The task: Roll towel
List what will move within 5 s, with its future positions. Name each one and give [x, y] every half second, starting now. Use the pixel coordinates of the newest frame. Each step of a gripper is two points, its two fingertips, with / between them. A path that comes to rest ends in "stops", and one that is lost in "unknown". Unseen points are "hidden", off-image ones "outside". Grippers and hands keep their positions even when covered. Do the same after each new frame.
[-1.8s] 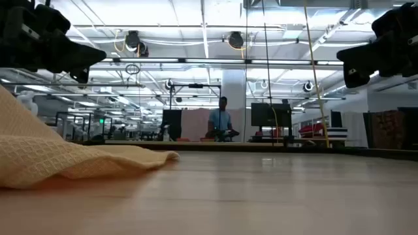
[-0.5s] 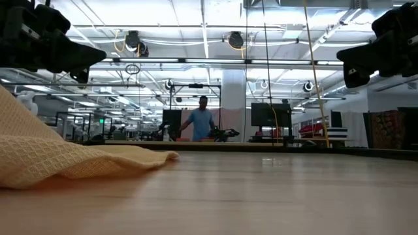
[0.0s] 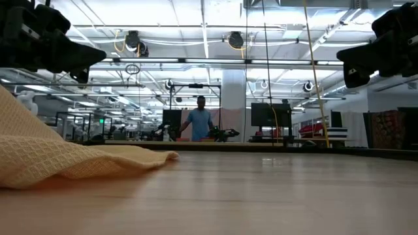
robot's left gripper: [106, 59]/[105, 58] [106, 59]/[105, 58] [106, 59]/[105, 58] [106, 59]/[105, 58] [106, 59]/[105, 58] [107, 59]/[106, 58] [108, 56]/[107, 55] outside [123, 22]/[122, 21] [133, 38]/[132, 37] [137, 60]/[136, 59]
robot's right gripper: [337, 54]/[337, 54] [337, 54]/[337, 54] [337, 54]/[337, 54] [337, 40]/[337, 40] outside outside outside [258, 32]/[258, 32] [224, 75]/[224, 75] [173, 118]/[176, 119] [168, 159]/[176, 157]

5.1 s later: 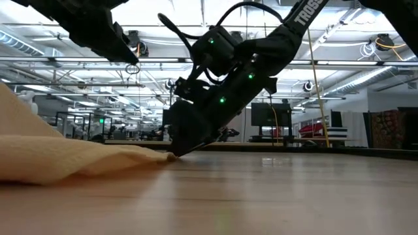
orange waffle-weave towel: [52, 148] [61, 142] [68, 138] [75, 134] [85, 127] [94, 120] [104, 112] [111, 104] [114, 102] [148, 103] [189, 104]
robot's left gripper: [138, 64]/[137, 63] [151, 77]/[150, 76] [160, 111]/[159, 110] [170, 117]/[165, 116] [179, 86]/[179, 86] [187, 41]/[187, 41] outside outside outside outside outside
robot's right gripper: [171, 160]/[178, 158] [182, 148]/[182, 148] [189, 105]/[189, 105] [191, 102]/[191, 102] [221, 97]/[223, 97] [193, 88]/[202, 100] [174, 72]/[184, 78] [205, 46]/[213, 46] [177, 51]/[181, 51] outside outside

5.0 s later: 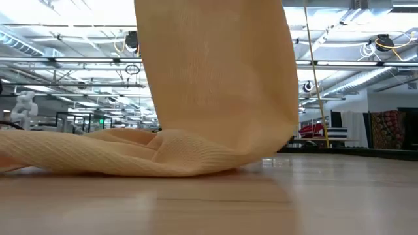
orange waffle-weave towel: [189, 104] [193, 104] [195, 108] [192, 113] [186, 116] [180, 118] [178, 120] [175, 122] [173, 124] stops
robot's left gripper: outside outside [190, 16]/[190, 16] [190, 2]/[190, 2] outside outside outside outside outside outside outside
robot's right gripper: outside [280, 4]/[281, 10] outside outside/[204, 8] outside outside outside outside [346, 112]/[323, 100] [329, 131]/[309, 113] [315, 134]/[300, 122]

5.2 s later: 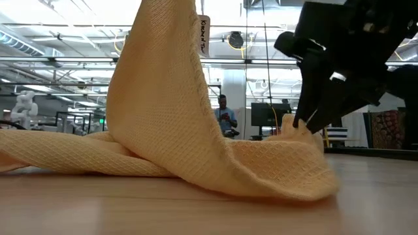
orange waffle-weave towel: [171, 127] [178, 119] [185, 111] [192, 101] [210, 95] [232, 93] [230, 92] [214, 92] [220, 100] [230, 106] [240, 109]
robot's right gripper: [304, 133]/[298, 128] [309, 121]/[309, 121] outside outside outside outside outside outside outside outside outside

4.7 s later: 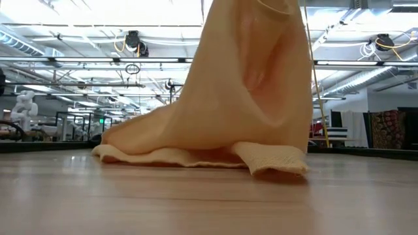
orange waffle-weave towel: [234, 108] [244, 111] [255, 114] [256, 118] [252, 123] [248, 128] [240, 128] [234, 127] stops
robot's left gripper: outside outside outside [241, 13]/[240, 11] [242, 47]/[240, 46] [248, 35]/[246, 33] [248, 10]/[247, 7] outside outside outside outside
robot's right gripper: outside outside [294, 4]/[294, 4] [323, 18]/[323, 18] [339, 74]/[339, 74] [373, 67]/[375, 68] outside [395, 44]/outside [370, 126]/outside [353, 134]/[399, 175] [350, 157]/[352, 159]

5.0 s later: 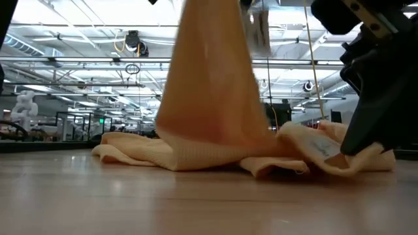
orange waffle-weave towel: [233, 124] [238, 120] [253, 124] [253, 119] [265, 154] [269, 163] stops
robot's left gripper: outside outside [302, 11]/[298, 7] [305, 14]/outside [204, 22]/outside [155, 26]/outside [195, 48]/[124, 34] [220, 146]/[158, 162] [242, 145]/[204, 156] [213, 71]/[211, 70] [234, 123]/[183, 125]
robot's right gripper: [350, 157]/[352, 159] [373, 85]/[373, 86] [337, 76]/[337, 77] [332, 81]/[332, 81] [332, 80]/[332, 81] [347, 82]/[347, 83] stops

